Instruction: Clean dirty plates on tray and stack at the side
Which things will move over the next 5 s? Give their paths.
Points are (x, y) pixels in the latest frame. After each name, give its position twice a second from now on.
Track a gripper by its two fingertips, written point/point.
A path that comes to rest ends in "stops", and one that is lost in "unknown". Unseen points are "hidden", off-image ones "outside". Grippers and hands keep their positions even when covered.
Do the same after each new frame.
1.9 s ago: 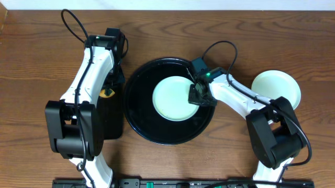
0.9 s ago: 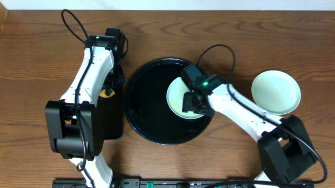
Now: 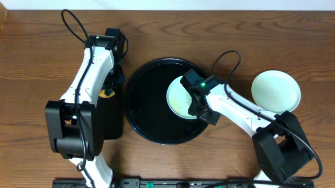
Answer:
pale green plate with yellow stain: (190, 97) (188, 96) (180, 94) (182, 96) (182, 87) (184, 89) (186, 91) (183, 89) (182, 89) (177, 88) (182, 89)
robot's right gripper: (198, 114)/(211, 120) (196, 110)/(201, 115) (201, 104)/(201, 104) (205, 99)/(205, 99) (202, 81)/(202, 81) (207, 88)/(207, 88) (191, 102)/(203, 106) (191, 102)/(202, 108) (194, 99)/(201, 104) (197, 97)/(197, 97) (208, 88)/(208, 88)

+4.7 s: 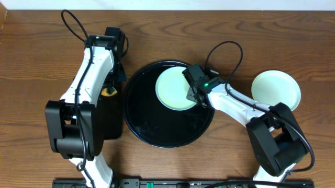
pale green plate with yellow stain: (178, 88) (185, 89) (191, 90) (190, 91) (190, 91) (190, 91) (190, 91) (188, 90) (185, 91) (180, 83) (182, 83)
robot's right gripper: (201, 96)/(201, 96) (210, 84)/(210, 84) (213, 83)/(213, 83) (213, 90)/(228, 95) (208, 96)/(219, 103) (207, 100)/(217, 108) (201, 98)/(210, 105) (201, 96)/(208, 103) (200, 97)/(207, 103) (199, 94)/(199, 94) (203, 90)/(203, 90)

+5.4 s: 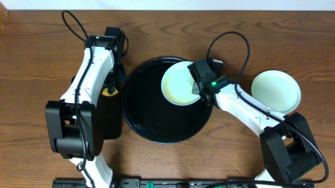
pale green plate with yellow stain: (183, 83) (186, 83) (188, 84) (191, 84) (191, 84) (191, 84) (191, 84) (191, 84) (190, 83) (187, 82) (182, 82)
green and yellow sponge: (108, 87) (108, 87) (108, 86) (105, 88) (93, 96) (91, 98) stops
robot's left gripper: (112, 79)/(115, 79) (112, 79)/(115, 79) (112, 79)/(116, 78) (108, 79)/(112, 78) (87, 83)/(94, 80) stops
robot's right gripper: (207, 85)/(207, 85) (215, 84)/(215, 84) (213, 72)/(213, 72) (203, 67)/(203, 67) (205, 77)/(224, 79) (208, 91)/(222, 98) (204, 96)/(213, 102) (199, 91)/(211, 99) (197, 95)/(206, 104) (198, 95)/(202, 99) (200, 95)/(200, 95)

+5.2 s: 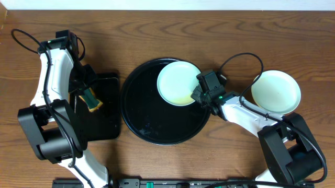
pale green plate with yellow stain: (180, 83) (180, 77) (184, 73) (196, 70) (201, 58) (204, 56) (197, 68) (190, 80) (231, 75) (262, 80) (275, 87)
robot's right gripper: (199, 94)/(199, 94) (203, 83)/(203, 83) (206, 69)/(206, 69) (216, 64)/(216, 64) (210, 46)/(210, 46) (211, 46)/(211, 46) (208, 62)/(208, 62) (215, 70)/(215, 70) (258, 74)/(258, 74) (294, 88)/(294, 88) (306, 94)/(306, 94)

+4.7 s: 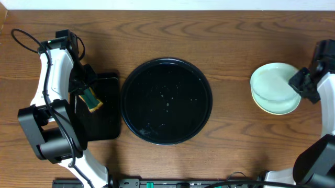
pale green plate with yellow stain: (274, 82) (276, 91) stops
robot's left gripper: (87, 85)/(96, 80) (87, 85)/(96, 80) (85, 79)/(97, 73) (88, 59)/(103, 56) (87, 55)/(106, 53) (86, 55)/(107, 53) (86, 55)/(107, 53) (86, 55)/(107, 53) (78, 33)/(102, 33) outside (38, 7)/(92, 23)
robot's right gripper: (302, 91)/(302, 91) (295, 86)/(307, 98) (261, 61)/(282, 66) (256, 49)/(281, 48) stops

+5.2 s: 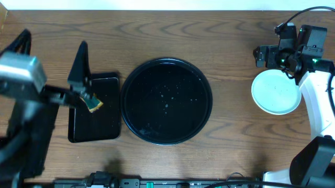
robot's left gripper: (29, 22)/(87, 39) (4, 115)/(73, 130) (36, 122)/(91, 132) (67, 106)/(108, 114) (88, 95)/(120, 102) (98, 98)/(126, 103) (96, 102)/(122, 104) (90, 104)/(116, 103) stops

